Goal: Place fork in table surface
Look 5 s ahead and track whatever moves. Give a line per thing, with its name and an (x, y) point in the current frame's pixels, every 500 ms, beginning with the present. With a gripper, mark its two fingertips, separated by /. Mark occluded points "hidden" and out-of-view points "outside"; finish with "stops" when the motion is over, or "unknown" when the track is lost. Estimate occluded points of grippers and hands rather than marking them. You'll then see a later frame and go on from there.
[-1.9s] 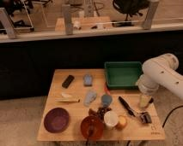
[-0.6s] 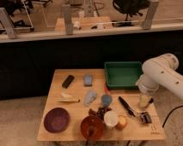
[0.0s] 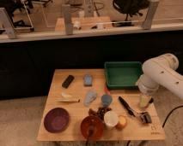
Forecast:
robot's right gripper: (141, 106)/(135, 85) (141, 106)/(135, 85) (141, 106)/(135, 85) (140, 106)/(134, 86) (132, 111)/(120, 90) (120, 118)/(105, 98) (112, 125)/(92, 110) (112, 125)/(91, 111) (101, 123)/(79, 116) (100, 124)/(77, 119) (99, 125)/(83, 122)

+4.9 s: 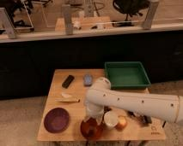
robot's right gripper: (99, 124)/(82, 122) (101, 127)/(85, 125) (102, 134)/(85, 132) (102, 135)/(84, 133) (98, 131)/(84, 129) (103, 131)/(81, 127) (103, 131)/(83, 128) (100, 132)/(86, 129) (98, 135)/(85, 132) (97, 138)/(84, 135) (96, 138)/(84, 136)

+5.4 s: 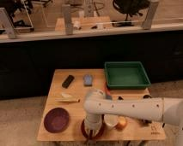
metal fork: (90, 135) (91, 134) (92, 133) (93, 132) (93, 130) (87, 125) (79, 123) (76, 123) (76, 123) (75, 122) (74, 122)
robot's right gripper: (91, 137)/(89, 136) (91, 135)/(90, 134) (93, 131)/(91, 131) (94, 129)/(92, 129) (94, 127)/(92, 127) (89, 122)/(87, 121) (80, 121)/(78, 120) (76, 121)/(74, 121) (75, 121)/(74, 121) (74, 120)/(73, 120) (73, 120)/(72, 120)

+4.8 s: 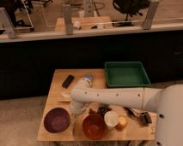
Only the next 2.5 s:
metal fork: (74, 122) (75, 122) (77, 122) (78, 122) stops
robot's right gripper: (74, 120)/(72, 120) (74, 119)/(72, 119) (77, 120)/(74, 119) (83, 120)/(68, 119) (85, 120)/(66, 118) (85, 118)/(65, 116)

